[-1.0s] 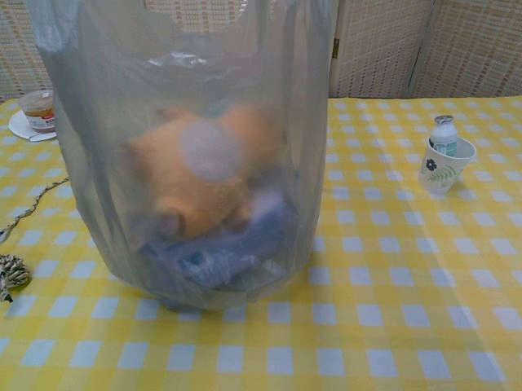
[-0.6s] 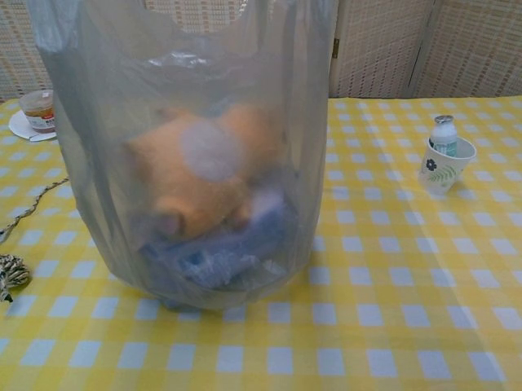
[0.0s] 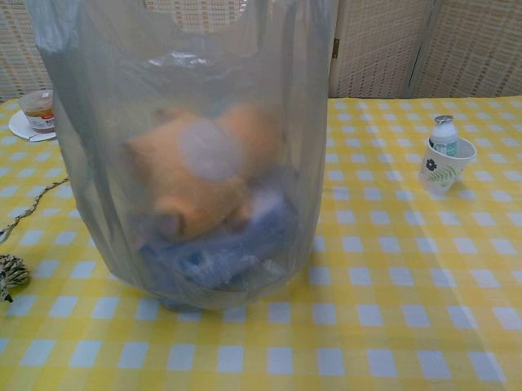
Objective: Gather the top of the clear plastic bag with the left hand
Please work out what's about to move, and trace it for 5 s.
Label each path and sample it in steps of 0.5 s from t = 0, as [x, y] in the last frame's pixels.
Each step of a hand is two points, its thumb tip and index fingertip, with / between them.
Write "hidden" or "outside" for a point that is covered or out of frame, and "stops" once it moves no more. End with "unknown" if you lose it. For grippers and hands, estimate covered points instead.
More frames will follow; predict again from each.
clear plastic bag with items: [191, 152] [190, 152] [190, 152] [193, 153] [192, 154] [193, 156] [203, 170] [211, 175] [213, 166] [210, 156] [201, 156]
left black robot hand: outside [0, 0]/[45, 0] [8, 0]/[77, 0] [24, 0]/[110, 0] [53, 0]/[139, 0] [82, 0]/[175, 0] [119, 0]/[271, 0] [175, 0]/[319, 0] [198, 0]/[343, 0] [206, 0]/[347, 0] [196, 0]/[302, 0]

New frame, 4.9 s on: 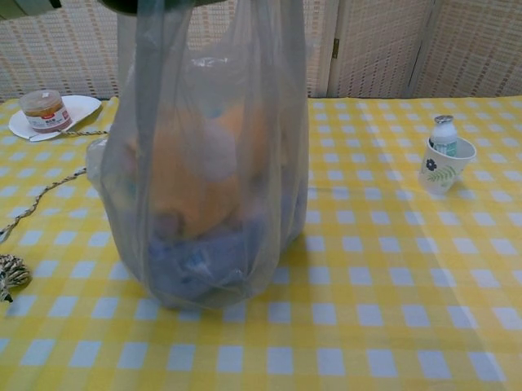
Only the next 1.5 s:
clear plastic bag with items: [204, 156] [191, 152] [187, 137] [189, 138]
orange plush toy: [202, 169] [199, 167] [186, 141] [167, 69]
blue tissue pack: [219, 232] [217, 230] [212, 223] [208, 213]

